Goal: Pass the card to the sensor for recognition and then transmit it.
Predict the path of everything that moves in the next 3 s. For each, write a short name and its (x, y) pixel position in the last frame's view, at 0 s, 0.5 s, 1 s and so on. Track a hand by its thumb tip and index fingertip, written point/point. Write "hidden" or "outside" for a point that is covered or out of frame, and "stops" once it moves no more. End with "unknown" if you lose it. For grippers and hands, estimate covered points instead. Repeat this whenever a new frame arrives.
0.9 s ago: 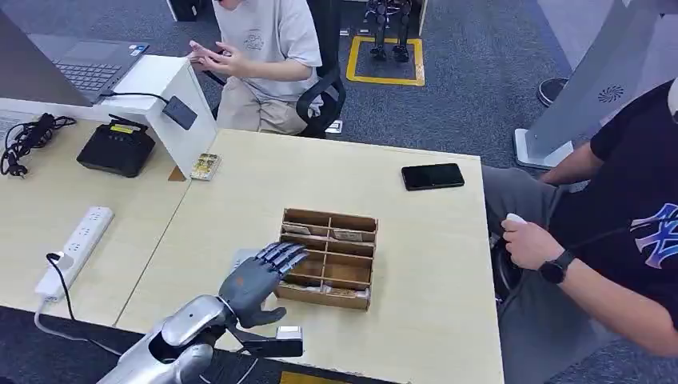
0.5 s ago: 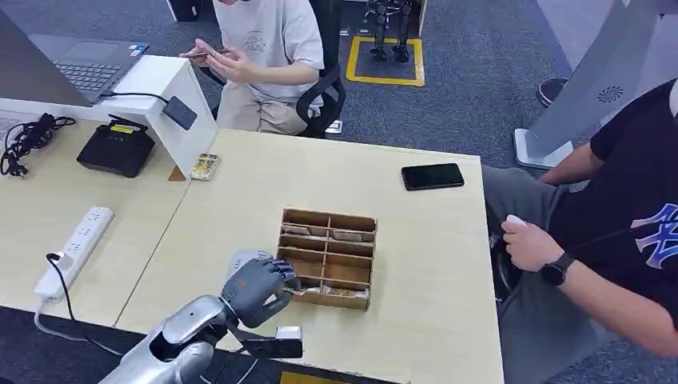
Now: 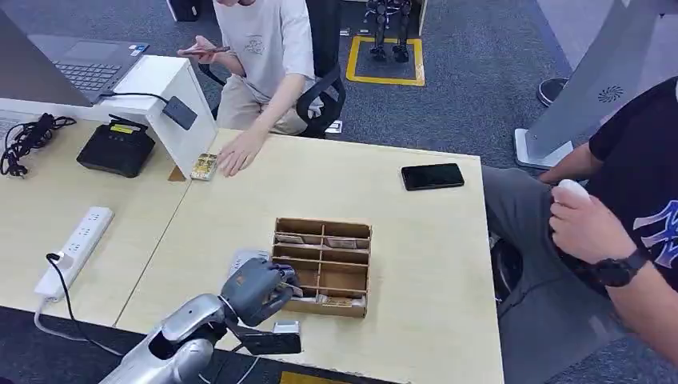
small tan card: (299, 299) (242, 214) (209, 190) (176, 165) (154, 149) (175, 162) (195, 158)
thin gray smartphone: (206, 50) (210, 59) hidden hidden hidden hidden (182, 54)
white handheld controller: (573, 194) (673, 158) (609, 188) (545, 218) (511, 258) (582, 322) hidden
five-fingered robot hand: (291, 293)/(301, 291) (234, 207)/(245, 203) (203, 186)/(210, 179) (173, 166)/(174, 156) (153, 154)/(151, 136) (172, 177)/(169, 133) (176, 193)/(161, 128)
left hand of person in white shirt: (198, 38)/(178, 53) (202, 47)/(188, 57) outside outside outside (183, 54)/(168, 54) (174, 44)/(169, 55)
right hand of person in white shirt: (221, 152)/(216, 162) (218, 148)/(213, 165) (196, 146)/(191, 161) (173, 144)/(168, 156) (158, 147)/(157, 156) (178, 164)/(185, 170) (201, 153)/(200, 165)
hand of person in black shirt, with wristwatch: (573, 189)/(553, 192) (676, 151)/(664, 181) (611, 181)/(595, 203) (546, 211)/(525, 225) (509, 249)/(487, 259) (570, 303)/(558, 325) outside

